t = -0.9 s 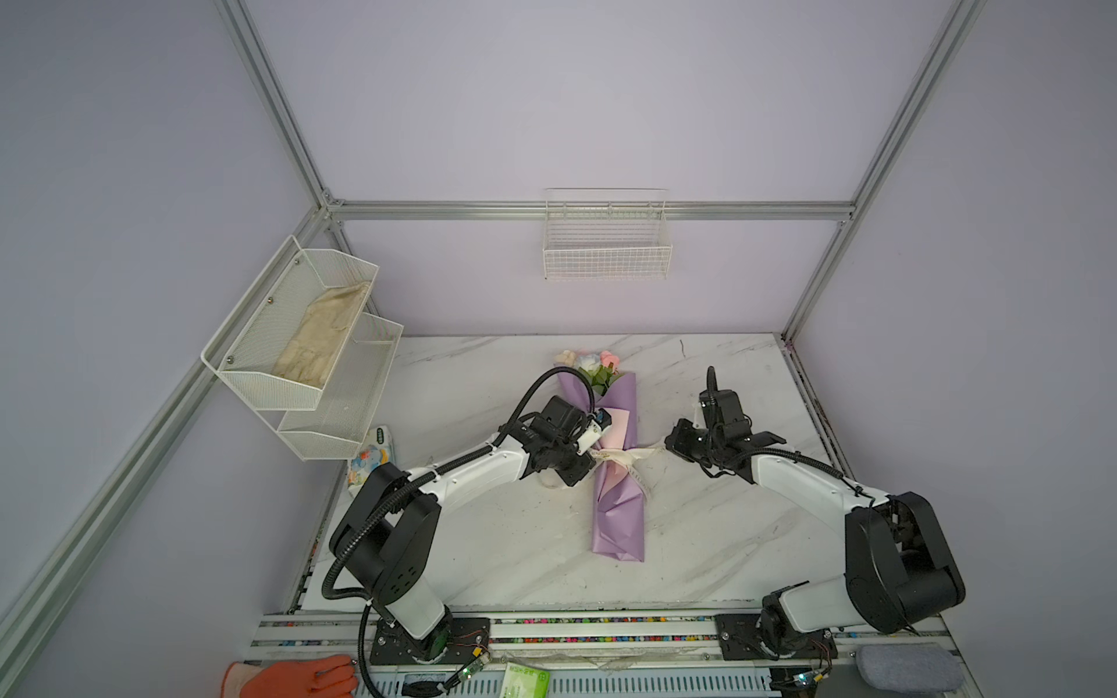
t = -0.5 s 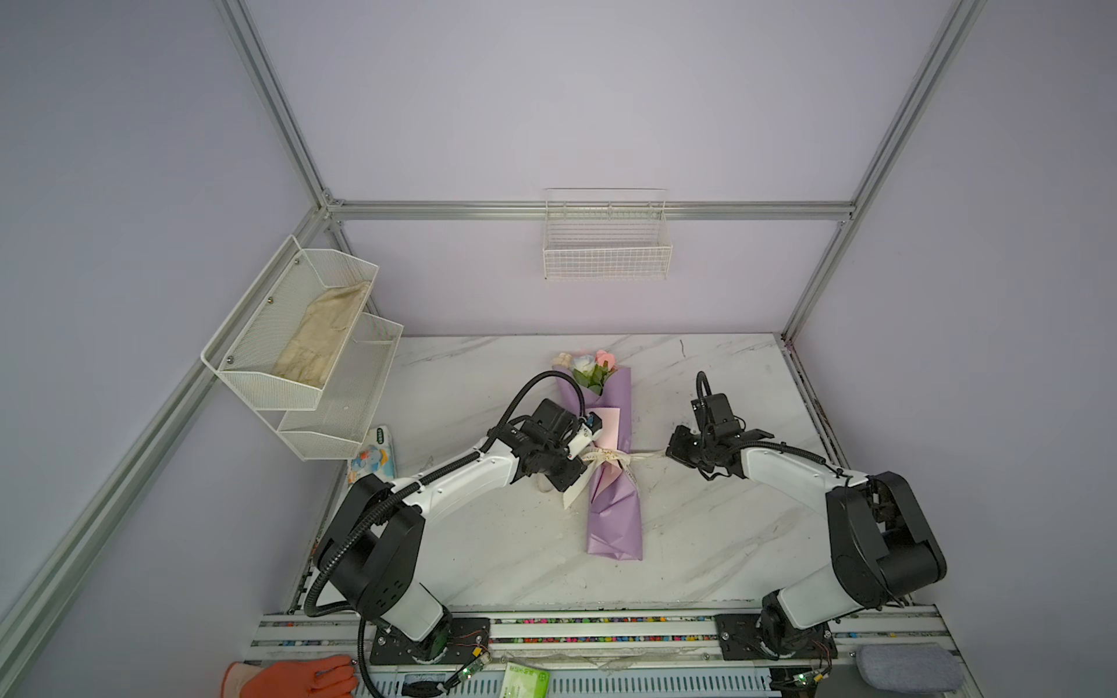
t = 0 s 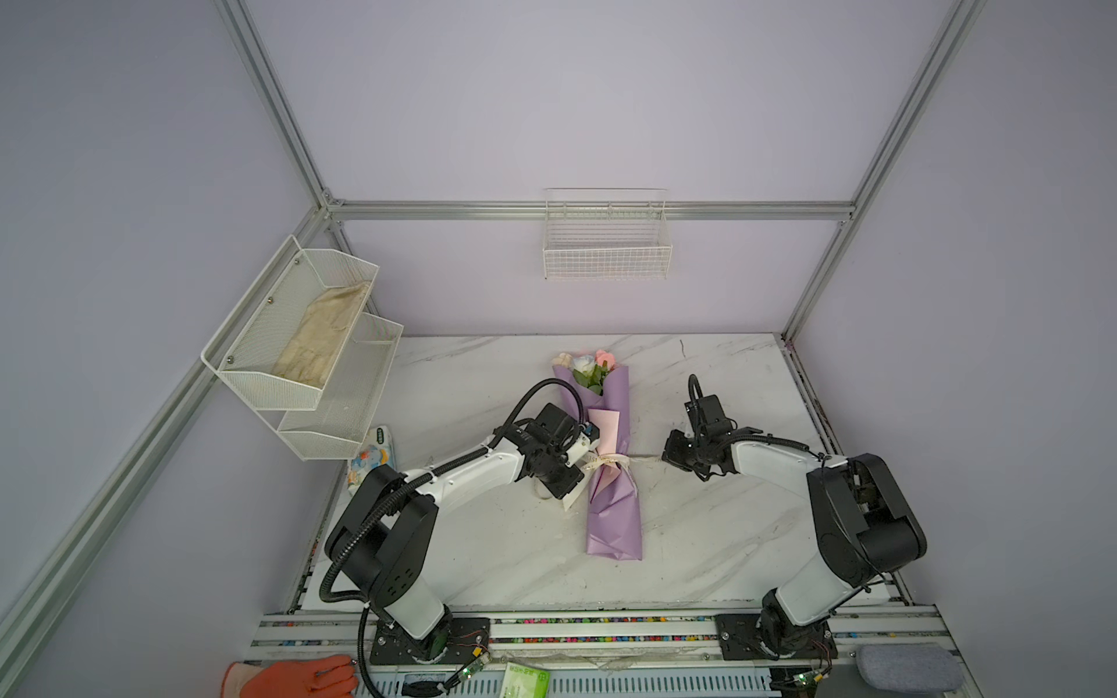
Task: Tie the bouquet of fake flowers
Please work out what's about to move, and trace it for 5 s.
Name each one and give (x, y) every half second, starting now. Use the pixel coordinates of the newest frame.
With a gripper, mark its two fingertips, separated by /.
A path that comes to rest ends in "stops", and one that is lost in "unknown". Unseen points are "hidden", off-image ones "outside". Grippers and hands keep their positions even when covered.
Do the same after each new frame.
robot's right gripper: (668, 455)/(669, 455) (657, 435)/(671, 441) (623, 466)/(632, 467) (619, 472)/(626, 473) (629, 481)/(630, 481) (626, 536)/(627, 536) (660, 448)/(673, 458) (619, 432)/(629, 443) (624, 436)/(629, 441) (623, 441)/(624, 442) (640, 432)/(641, 432)

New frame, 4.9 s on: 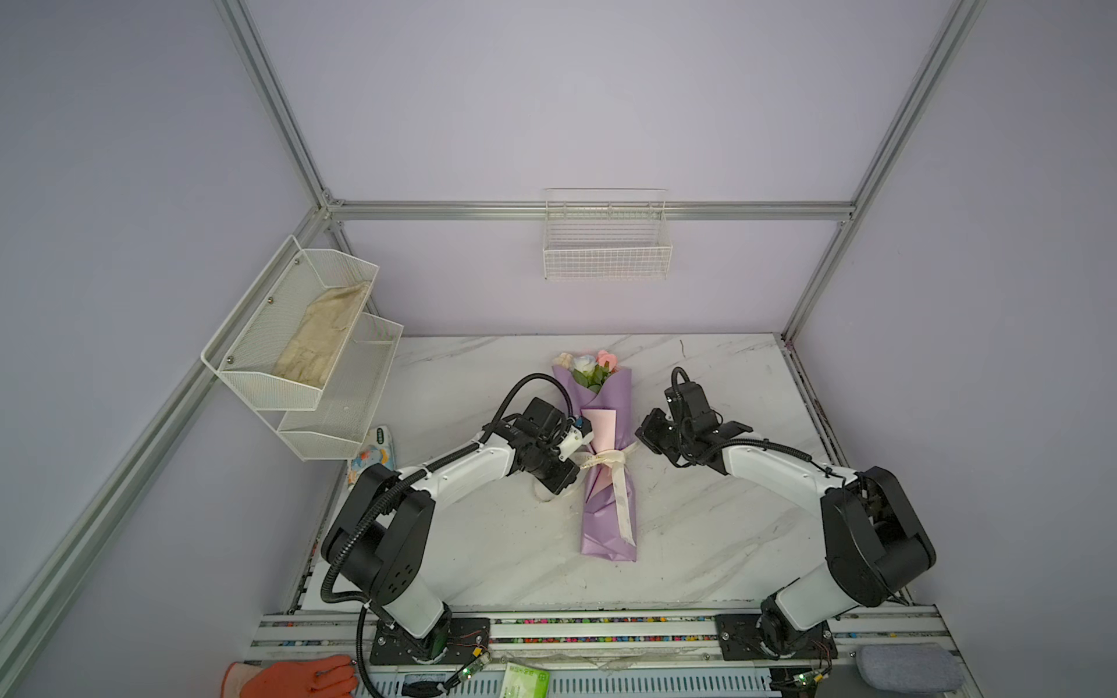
robot's left gripper: (574, 479)/(575, 480) (574, 483)/(575, 483) (576, 483)/(577, 484) (577, 483)/(577, 484) (573, 481)/(574, 481) (558, 478)/(559, 479) (549, 486)/(550, 486) (547, 491)/(548, 491) (503, 434)/(537, 446) (427, 443)/(471, 441) (431, 439)/(473, 438)
robot's right gripper: (637, 432)/(637, 432) (634, 433)/(640, 439) (642, 452)/(653, 462) (629, 444)/(635, 453) (643, 443)/(643, 444) (668, 441)/(668, 441) (688, 445)/(689, 445) (690, 450)/(691, 450) (727, 392)/(755, 406) (707, 420)/(744, 422) (706, 402)/(745, 403)

